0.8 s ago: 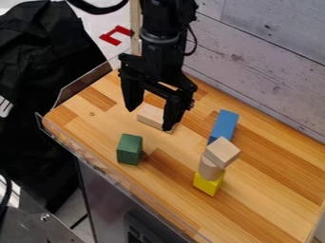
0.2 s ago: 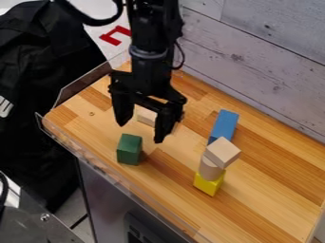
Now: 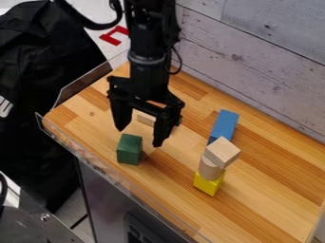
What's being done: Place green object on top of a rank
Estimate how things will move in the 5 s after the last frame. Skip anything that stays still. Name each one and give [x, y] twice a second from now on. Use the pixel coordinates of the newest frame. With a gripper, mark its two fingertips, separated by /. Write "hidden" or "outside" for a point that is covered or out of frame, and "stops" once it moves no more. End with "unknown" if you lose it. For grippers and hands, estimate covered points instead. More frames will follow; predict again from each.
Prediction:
green cube: [129, 149] [130, 150] [131, 150] [131, 148] [131, 139] [137, 120] [175, 90] [213, 105] [219, 122] [218, 128] [218, 133]
black robot gripper: [120, 130]/[156, 147] [115, 137]/[152, 149] [108, 139]/[147, 148] [108, 145]/[146, 153] [111, 142]/[144, 149] [120, 127]/[148, 135] [156, 96]/[184, 109] [191, 108]/[220, 125] [197, 123]/[225, 142] [197, 129]/[225, 148] [198, 134]/[225, 153]

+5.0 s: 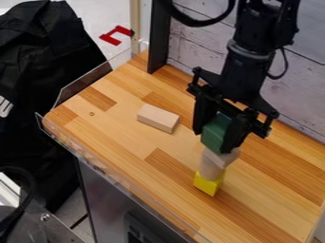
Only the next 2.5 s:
green cube: [218, 133] [216, 135] [217, 139] stops
black robot gripper: [198, 134]/[225, 153] [196, 136]/[223, 154] [196, 140]/[223, 158] [195, 135]/[223, 154] [189, 110]/[226, 131] [184, 90]/[229, 113]

